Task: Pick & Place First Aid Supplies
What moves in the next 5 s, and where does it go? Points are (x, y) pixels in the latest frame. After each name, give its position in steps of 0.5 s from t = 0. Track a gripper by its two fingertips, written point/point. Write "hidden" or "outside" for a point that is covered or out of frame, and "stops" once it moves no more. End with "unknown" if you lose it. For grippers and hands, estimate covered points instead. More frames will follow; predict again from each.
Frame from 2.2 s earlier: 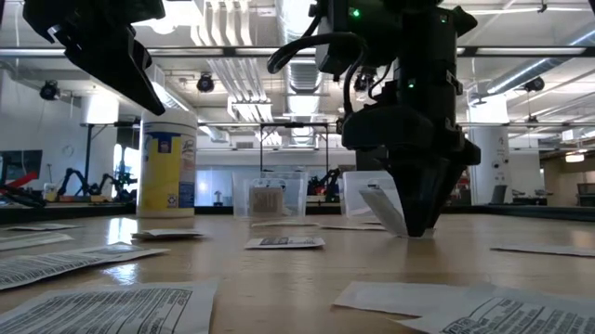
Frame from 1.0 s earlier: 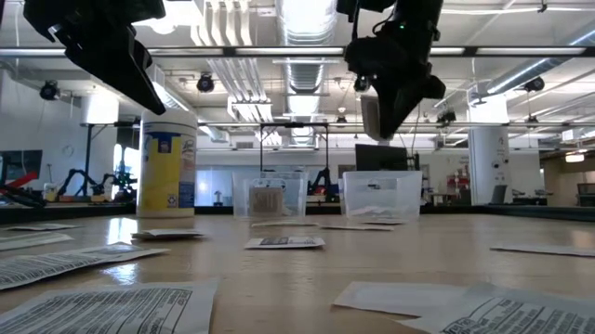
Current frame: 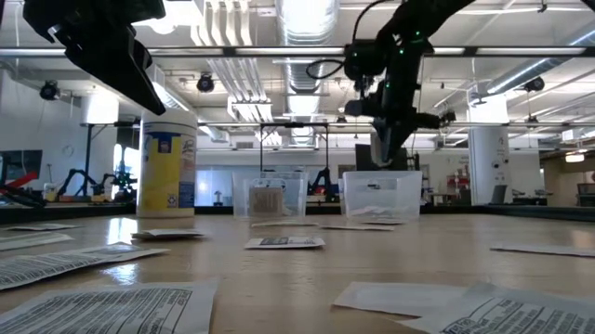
white wrapped bandage: (379, 149) (377, 167) (377, 192) (377, 208) stops
robot's left gripper: (162, 110)/(158, 107) (162, 110)/(157, 108) (162, 110)/(157, 108) (154, 115)/(148, 112) (137, 125)/(129, 123) (80, 164)/(66, 165) (43, 198)/(16, 203) (55, 207)/(36, 216) (58, 215)/(40, 224) (56, 222)/(40, 228) (61, 246)/(48, 250)
robot's right gripper: (386, 163)/(386, 163) (385, 180)/(385, 180) (384, 181)/(388, 181) (379, 165)/(388, 166) (376, 122)/(382, 125) (376, 106)/(380, 108) stops

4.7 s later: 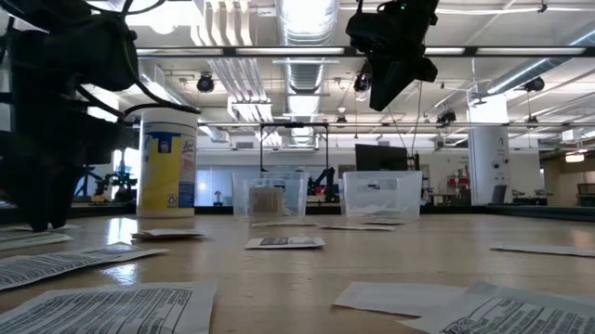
small wipe packet: (45, 227) (61, 225) (70, 224) (128, 183) (210, 131) (251, 125) (266, 144) (264, 166) (264, 184) (264, 193) (264, 193)
robot's left gripper: (58, 224)/(43, 229) (55, 251)/(48, 254) (61, 245)/(61, 245) (146, 181)/(146, 181) (233, 116)/(233, 116) (264, 112)/(264, 112) (279, 142)/(279, 142) (275, 170)/(275, 170) (270, 172)/(274, 173) (260, 151)/(265, 152) (251, 140)/(253, 139)
robot's right gripper: (375, 108)/(378, 110) (375, 107)/(378, 109) (374, 106)/(377, 108) (377, 101)/(379, 103) (387, 85)/(390, 88) (396, 70)/(399, 74) (400, 71)/(402, 75) (407, 85)/(410, 88) (412, 90)/(415, 93) (422, 86)/(424, 89) (461, 72)/(466, 81)

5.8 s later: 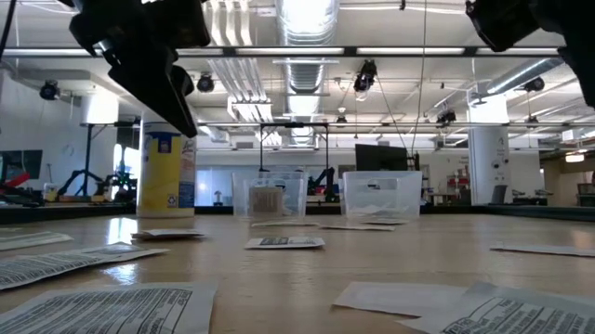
white wrapped bandage: (549, 250) (549, 250) (549, 250) (549, 250) (549, 250) (541, 243) (523, 228) (505, 213) (477, 190) (443, 162) (408, 135)
robot's left gripper: (193, 134)/(186, 129) (192, 134)/(186, 129) (192, 138)/(186, 135) (193, 138)/(187, 134) (193, 138)/(187, 134) (193, 138)/(187, 134) (192, 138)/(187, 134) (192, 138)/(187, 134) (185, 142)/(179, 140) (170, 148)/(161, 146) (167, 148)/(158, 146)
robot's right gripper: outside outside outside outside outside outside outside outside (468, 157)/(468, 157) (400, 108)/(400, 108) (399, 127)/(399, 127)

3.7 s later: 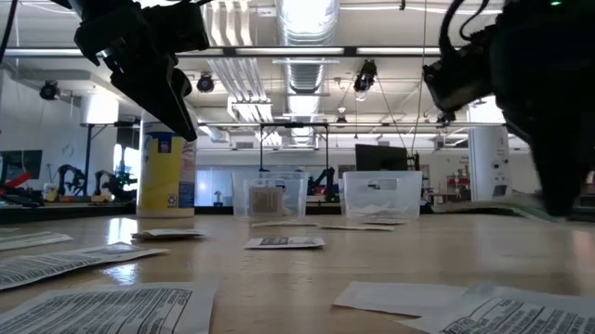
white wrapped bandage: (498, 207) (463, 179) (429, 151) (399, 133) (391, 153) (382, 173) (381, 191) (379, 205) stops
robot's left gripper: (193, 138)/(187, 134) (178, 146)/(171, 144) (167, 147)/(159, 145) (167, 148)/(158, 146) (166, 148)/(157, 146) (164, 149)/(154, 148) (138, 157)/(126, 153) (84, 162)/(70, 158) (4, 162)/outside outside outside
robot's right gripper: (560, 211)/(560, 211) (429, 129)/(429, 129) (396, 110)/(396, 110) (401, 141)/(401, 141) (395, 168)/(395, 168) (391, 170)/(396, 169) (387, 146)/(397, 148) (382, 111)/(390, 114) (375, 99)/(380, 103) stops

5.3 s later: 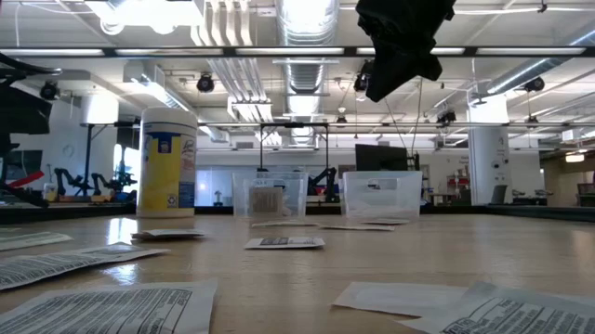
white wrapped bandage: (4, 229) (6, 230) (8, 231) (10, 232) (11, 233) (11, 233) (12, 233) (11, 231) (12, 225) (20, 217) (54, 182)
robot's left gripper: outside outside outside outside outside outside outside outside outside outside (24, 194)/(24, 194)
robot's right gripper: (370, 98)/(373, 100) (371, 92)/(374, 95) (368, 90)/(371, 93) (368, 90)/(371, 93) (371, 85)/(373, 88) (372, 82)/(374, 85) (372, 82)/(374, 85) (372, 82)/(374, 85) (372, 82)/(374, 85) (372, 82)/(374, 85) (371, 75)/(373, 78)

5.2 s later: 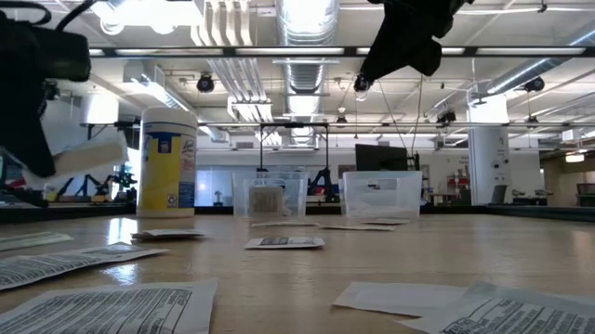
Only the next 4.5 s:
white wrapped bandage: (74, 161) (143, 98) (199, 47) (227, 21) (243, 7) (253, 1) (257, 1) (261, 2) (265, 4) (274, 15)
robot's left gripper: (50, 173)/(50, 173) (127, 112)/(127, 112) (186, 71)/(186, 71) (218, 43)/(218, 43) (248, 15)/(248, 15) outside outside outside (268, 1)/(268, 1) (259, 41)/(255, 34)
robot's right gripper: (365, 74)/(366, 78) (349, 77)/(350, 82) (321, 32)/(324, 46) outside outside outside outside outside outside outside

